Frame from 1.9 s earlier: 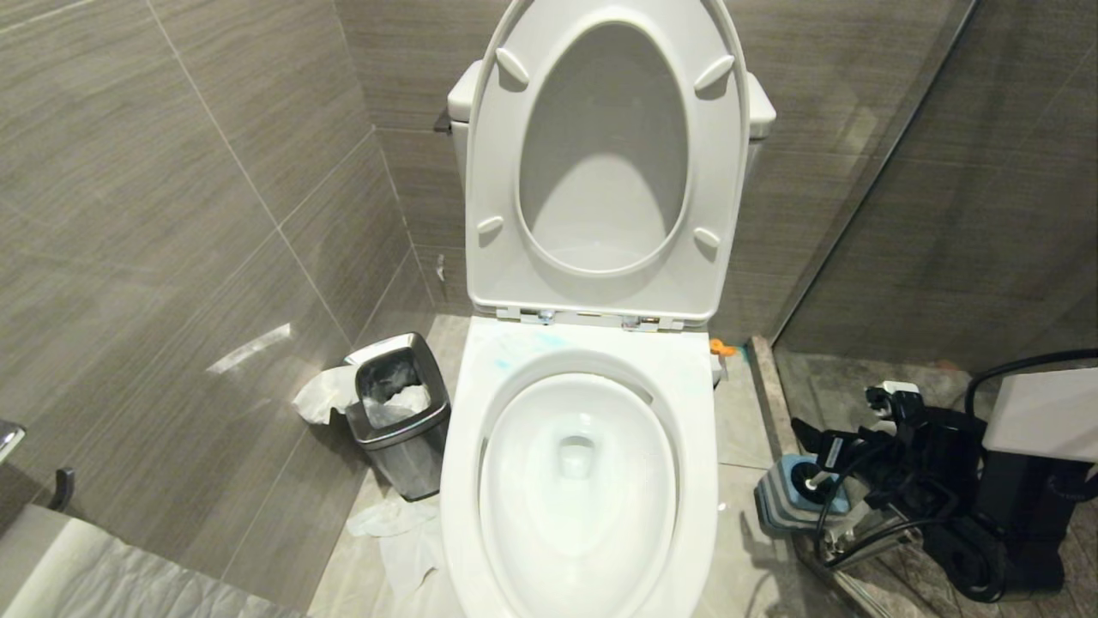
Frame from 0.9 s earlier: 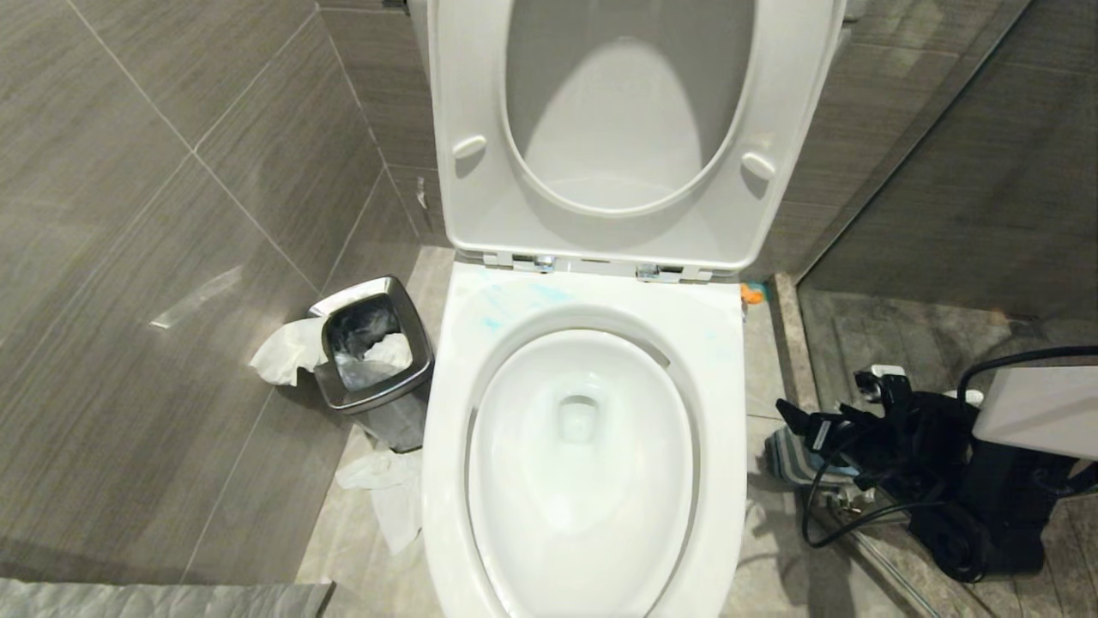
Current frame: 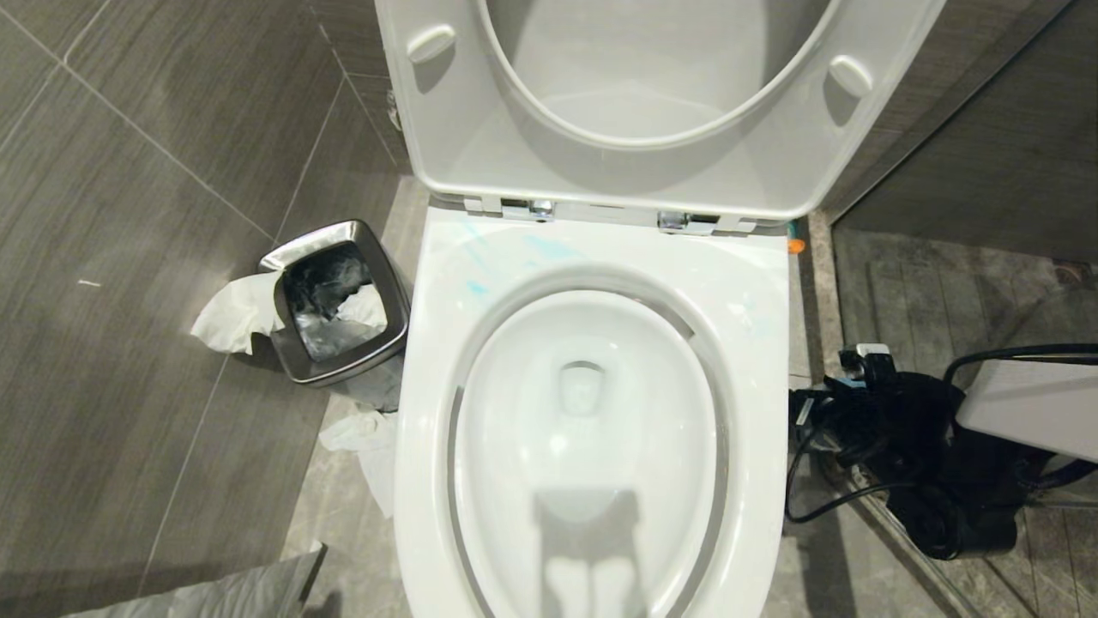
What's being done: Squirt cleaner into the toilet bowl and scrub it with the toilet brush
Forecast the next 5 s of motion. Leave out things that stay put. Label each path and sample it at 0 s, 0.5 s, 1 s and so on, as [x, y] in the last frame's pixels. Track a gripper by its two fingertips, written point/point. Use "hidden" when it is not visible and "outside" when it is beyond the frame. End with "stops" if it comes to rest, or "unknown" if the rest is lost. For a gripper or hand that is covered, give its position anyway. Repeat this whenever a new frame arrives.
white cleaner bottle with orange cap: [760, 287] [768, 275] [781, 263] stops
robot's right gripper: [765, 377]/[826, 381] [759, 370]/[819, 372] [758, 354]/[819, 356] [756, 314]/[818, 313] [748, 300]/[810, 294] [745, 278]/[808, 270] [740, 265]/[802, 258] [738, 258]/[800, 251] [737, 257]/[798, 250] [731, 260]/[791, 253] [726, 257]/[785, 248]

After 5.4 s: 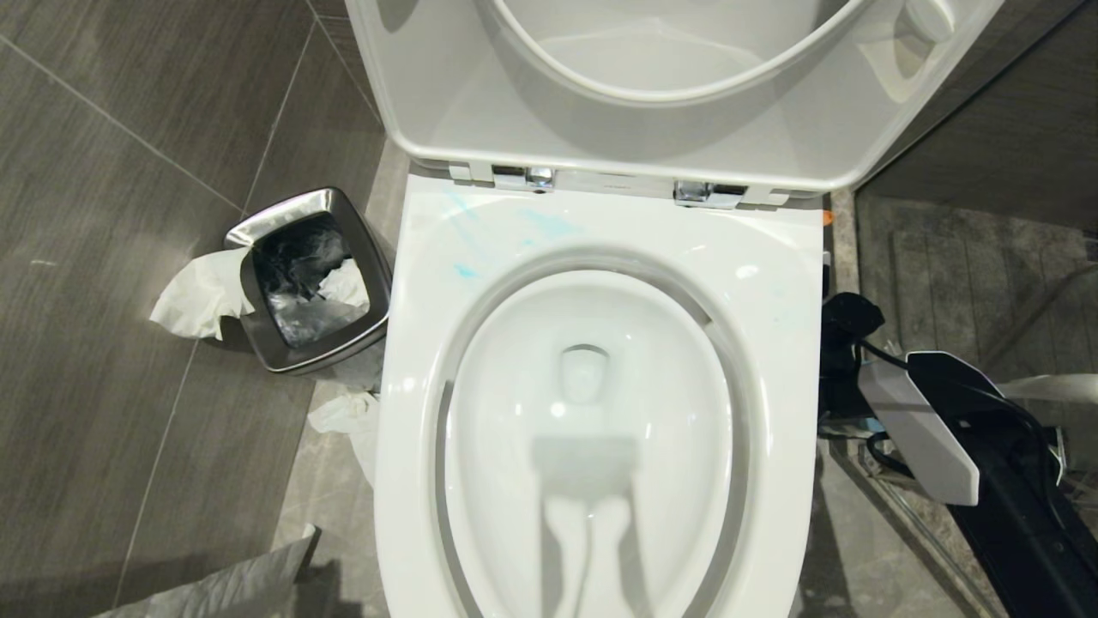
robot's right gripper: [729, 248]/[789, 238] [730, 250]/[790, 240] [731, 253]/[791, 243] [736, 253]/[785, 245] [747, 250]/[775, 246] [749, 264]/[777, 260] [751, 278]/[780, 274] [747, 279]/[784, 273] [741, 276]/[792, 268] [740, 259]/[797, 250] [736, 257]/[795, 248]

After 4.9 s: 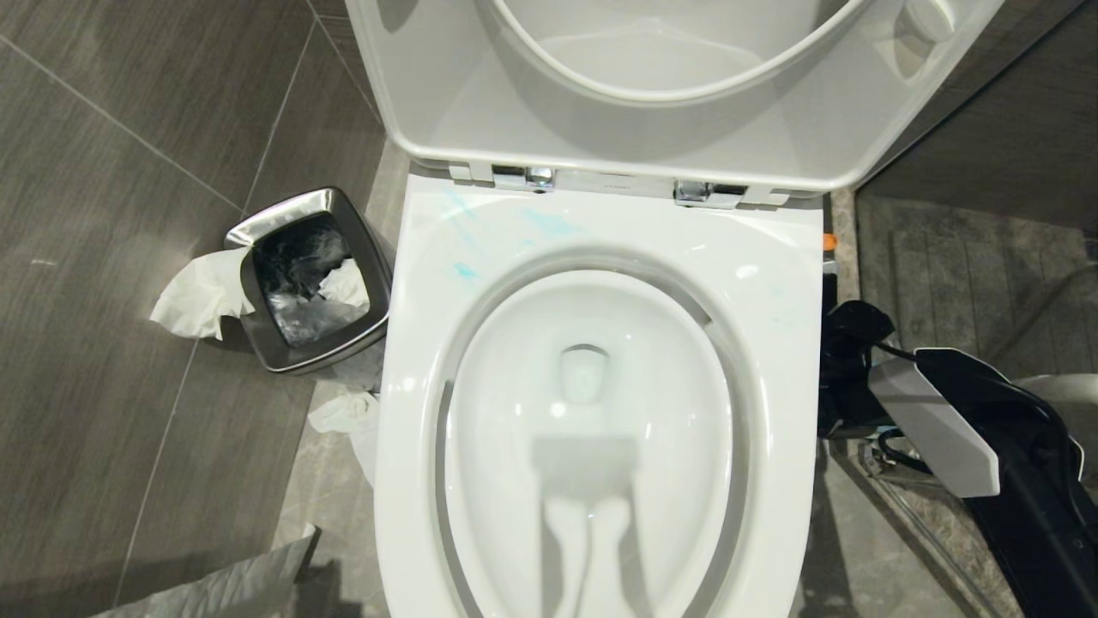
white cleaner bottle with orange cap: [784, 278] [784, 278] [784, 278] [784, 276] [784, 275] [796, 259] [824, 224] [874, 169] [931, 134] [984, 169] [1022, 221]
robot's right gripper: [736, 261]/[794, 252] [734, 253]/[794, 243] [732, 257]/[791, 247] [743, 253]/[777, 247] [746, 252]/[776, 247] [760, 232]/[791, 227] [795, 187]/[829, 183] [841, 133]/[880, 130] [916, 116]/[961, 115] [995, 118]/[1048, 118] [1074, 172]/outside

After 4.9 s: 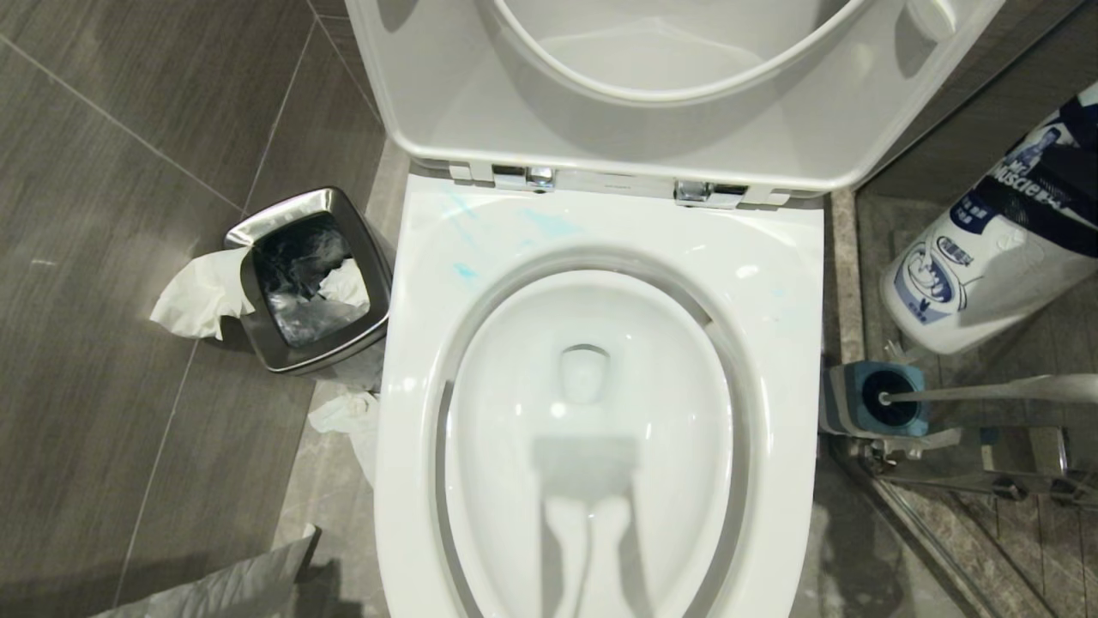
white cleaner bottle with orange cap: [1016, 209] [1038, 253] [1050, 264] [1050, 264] [1050, 270] [1047, 276] [996, 243] [906, 206] [835, 232] [808, 251] [798, 257]
robot's right gripper: [1061, 148]/outside outside outside outside outside [1090, 200]/outside [1014, 224]/[1079, 196] [866, 192]/[934, 167] [793, 219]/[853, 187] [772, 249]/[816, 200] [774, 280]/[795, 224]

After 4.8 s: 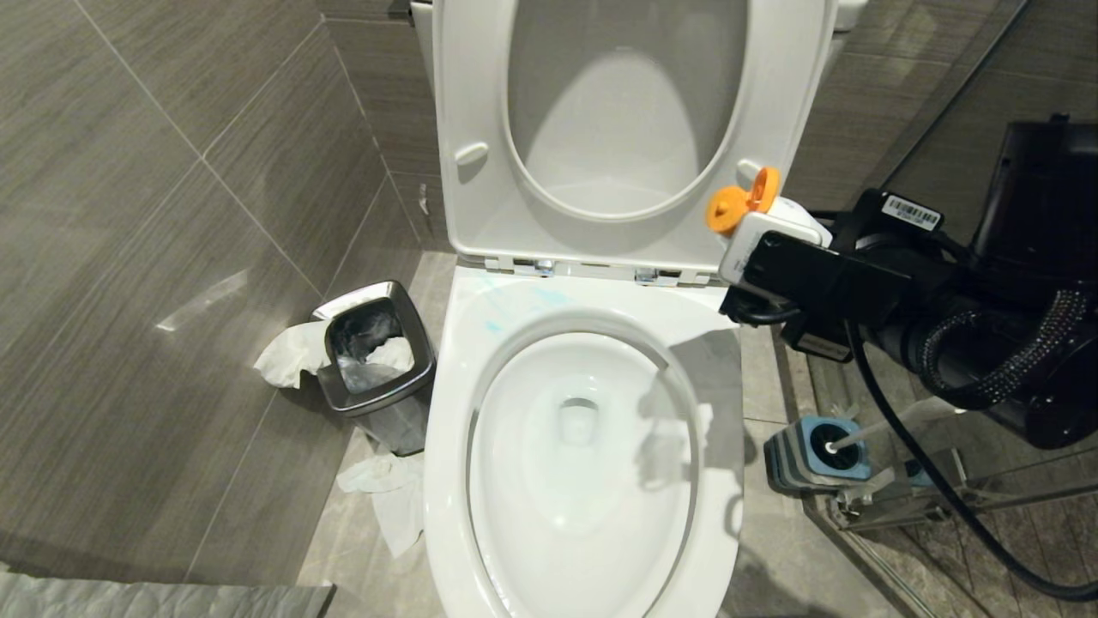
white cleaner bottle with orange cap: [796, 256] [800, 260] [793, 261] [766, 252] [766, 241] [773, 226] [770, 214] [758, 213] [748, 217] stops
robot's right gripper: [771, 269]/[801, 215] [785, 286]/[791, 232] [769, 270]/[767, 218] [746, 277]/[734, 229] [741, 276]/[725, 229] [749, 262]/[728, 215] [745, 257]/[723, 211] [727, 243]/[708, 194] [719, 255]/[700, 207] [717, 262]/[699, 214] [734, 267]/[710, 222]

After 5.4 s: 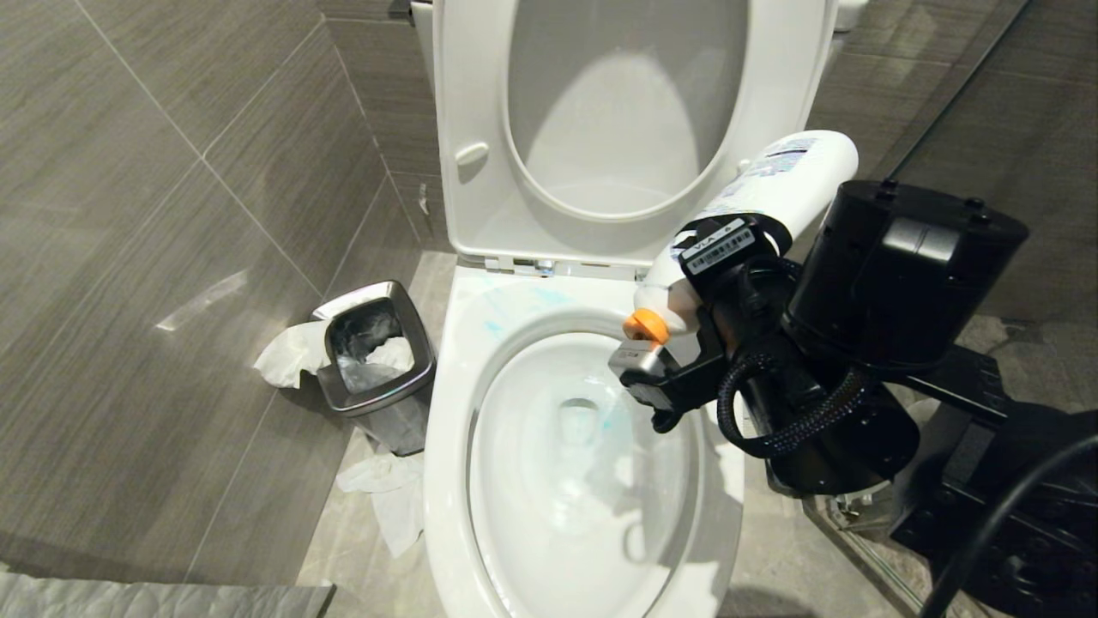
white cleaner bottle with orange cap: [755, 225] [755, 223] [755, 223] [753, 245] [791, 205] [915, 86] [993, 51] [1031, 45] [1035, 27] [1011, 52] [990, 86]
robot's right gripper: [735, 269]/[710, 224] [736, 269]/[709, 226] [736, 267]/[711, 222] [732, 278]/[725, 227] [746, 224]/[774, 170] [854, 111]/[912, 40] [949, 28]/outside [967, 19]/outside [992, 11]/outside [971, 30]/outside [969, 90]/[1035, 67]

